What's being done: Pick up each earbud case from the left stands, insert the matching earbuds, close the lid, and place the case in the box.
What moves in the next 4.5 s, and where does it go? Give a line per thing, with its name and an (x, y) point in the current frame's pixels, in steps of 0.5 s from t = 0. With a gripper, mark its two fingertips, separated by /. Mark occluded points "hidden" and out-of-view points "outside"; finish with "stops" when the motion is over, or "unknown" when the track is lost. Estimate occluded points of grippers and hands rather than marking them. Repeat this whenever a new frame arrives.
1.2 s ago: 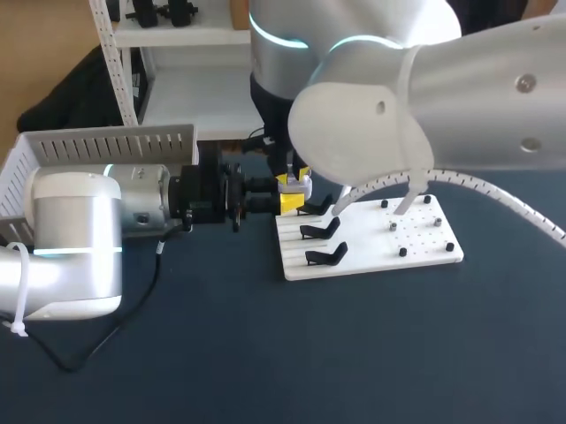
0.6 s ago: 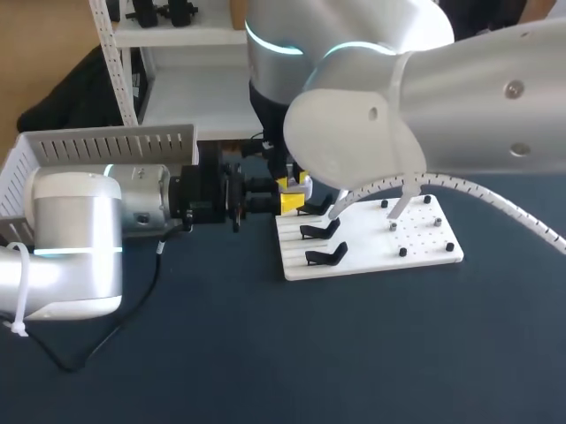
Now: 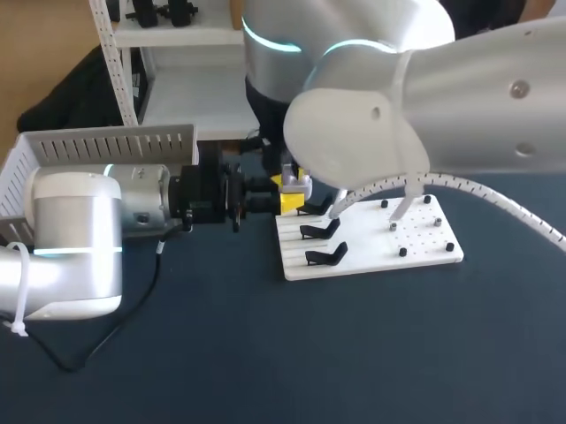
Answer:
lavender earbud case: (295, 185) (295, 185) (295, 184) (295, 183) (293, 179) (281, 171) (221, 152) (154, 147) (127, 150) (111, 151)
robot's left gripper: (302, 187)/(303, 197) (302, 187)/(303, 197) (302, 187)/(303, 197) (302, 187)/(303, 197) (302, 187)/(303, 197) (294, 169)/(295, 180) (228, 151)/(229, 161) (150, 149)/(153, 158) (113, 157)/(117, 165) (117, 162)/(120, 168)
robot's right gripper: (283, 181)/(297, 176) (288, 154)/(303, 151) (297, 159)/(311, 157) (303, 170)/(318, 167) (319, 140)/(340, 143) (366, 178)/(386, 183) (374, 179)/(414, 188) (369, 178)/(420, 189) stops

